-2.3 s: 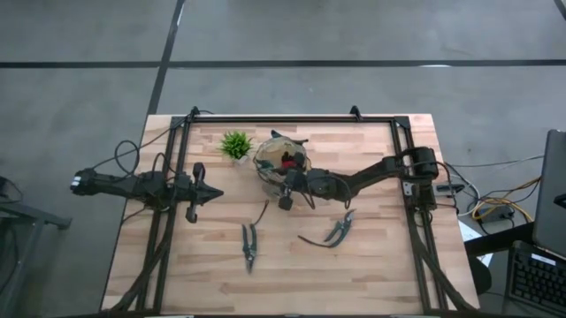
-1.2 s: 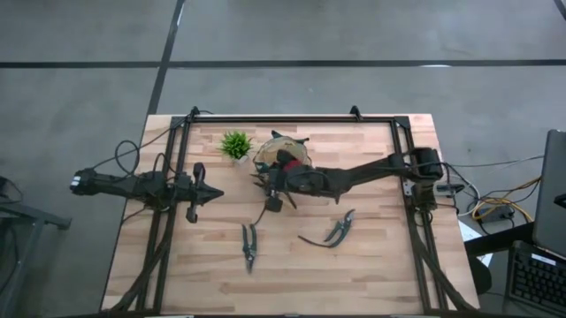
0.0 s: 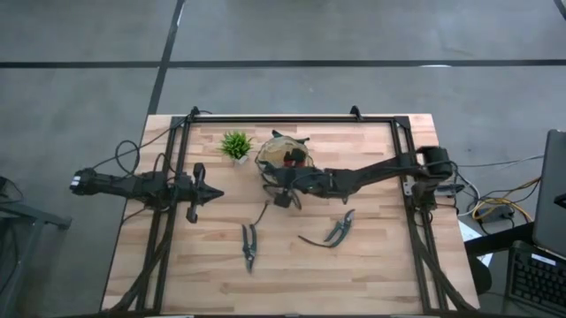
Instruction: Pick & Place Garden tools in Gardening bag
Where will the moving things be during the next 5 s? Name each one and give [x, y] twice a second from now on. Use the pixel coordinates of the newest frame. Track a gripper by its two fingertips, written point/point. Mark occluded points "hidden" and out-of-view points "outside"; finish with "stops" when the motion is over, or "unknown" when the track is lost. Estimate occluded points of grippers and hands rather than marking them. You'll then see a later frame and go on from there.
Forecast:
robot's right gripper: [269, 171]/[269, 171] [282, 177]/[282, 176] [281, 178]/[281, 178] [282, 182]/[284, 175] [294, 189]/[295, 181] [323, 205]/[326, 198] [317, 232]/[317, 224] [300, 243]/[300, 235] [299, 245]/[299, 239] stops

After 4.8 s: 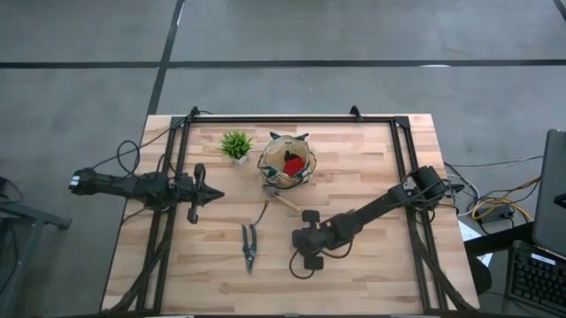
curved-blade pruning shears: [340, 229] hidden hidden hidden [336, 219] [335, 209] [331, 195] [328, 178] [333, 165] [339, 157] [324, 151]
robot's right gripper: [300, 242]/[300, 242] [301, 238]/[301, 237] [306, 225]/[306, 225] [315, 212]/[315, 212] [318, 205]/[318, 205] [323, 192]/[323, 192] [329, 178]/[329, 178] [334, 159]/[334, 159] [337, 143]/[338, 143] [339, 130]/[339, 130] [328, 125]/[328, 125]

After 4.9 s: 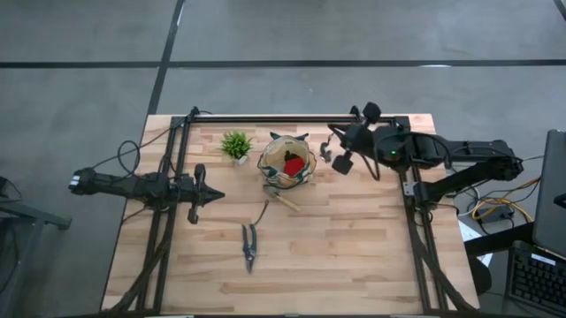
curved-blade pruning shears: [325, 152] [318, 146] [310, 147] [310, 149] [310, 154] [311, 157] [309, 158] [310, 162] stops
robot's right gripper: [330, 126]/[330, 126] [317, 120]/[317, 120] [312, 120]/[312, 120] [311, 124]/[311, 123] [312, 128]/[312, 128] [314, 127]/[314, 127] [315, 131]/[315, 131] [316, 135]/[316, 134] [315, 138]/[319, 132] [313, 136]/[320, 127] [320, 144]/[327, 133]

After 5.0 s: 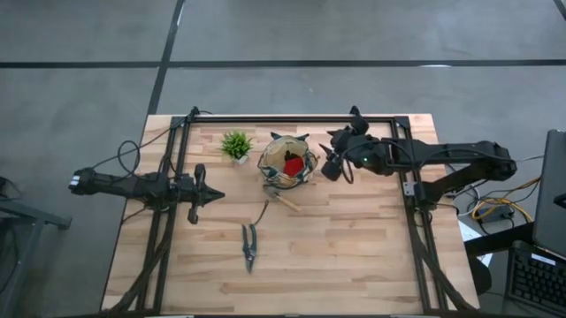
robot's left gripper: [225, 196]/[225, 197] [225, 196]/[225, 197] [225, 196]/[225, 197] [225, 196]/[225, 197] [225, 196]/[225, 197] [225, 196]/[225, 197] [223, 188]/[223, 188] [204, 151]/[204, 152] [229, 158]/[232, 163] [246, 186]/[252, 196] [260, 193]/[266, 202]
robot's right gripper: [320, 144]/[327, 133] [329, 165]/[332, 159] [346, 173]/[346, 172] [354, 184]/[354, 184] [355, 188]/[355, 188] stops

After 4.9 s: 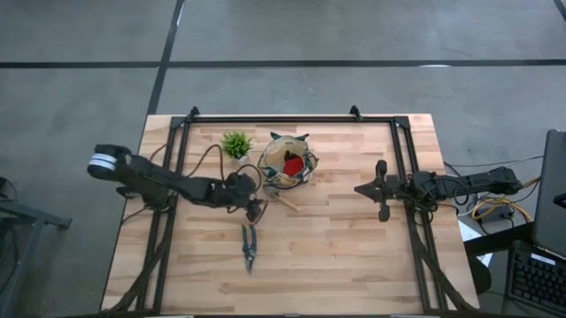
straight-blade pruning shears: [250, 245] [250, 245] [250, 245] [250, 244] [250, 242] [249, 239] [250, 230] [250, 220] [249, 187] [245, 174] [244, 152]
robot's left gripper: [258, 191]/[265, 201] [266, 197]/[272, 207] [264, 200]/[269, 210] [265, 206]/[266, 207] [265, 212]/[265, 212] [261, 206]/[261, 206] [257, 199]/[257, 199] [252, 191]/[252, 191] [248, 169]/[248, 169] [245, 150]/[245, 150] [241, 133]/[241, 133]

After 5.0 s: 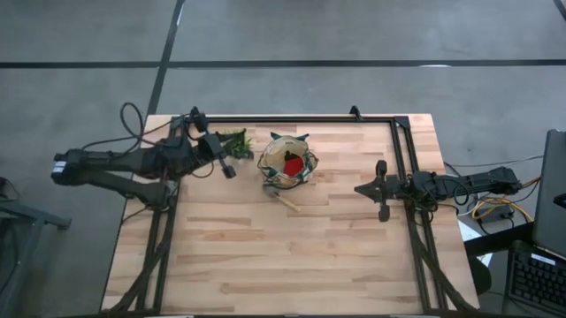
straight-blade pruning shears: [244, 152] [246, 149] [255, 148] [256, 144] [258, 151] [260, 156] [262, 160] [263, 155] [264, 160] [264, 164] [264, 165]
robot's left gripper: [241, 133]/[241, 133] [245, 120]/[245, 120] [253, 119]/[253, 119] [255, 118]/[255, 118] [256, 122]/[256, 122] [259, 128]/[259, 128] [266, 134]/[266, 134] [265, 124]/[265, 125] [265, 135]/[265, 135] [266, 135]/[267, 137] [276, 145]/[278, 153]

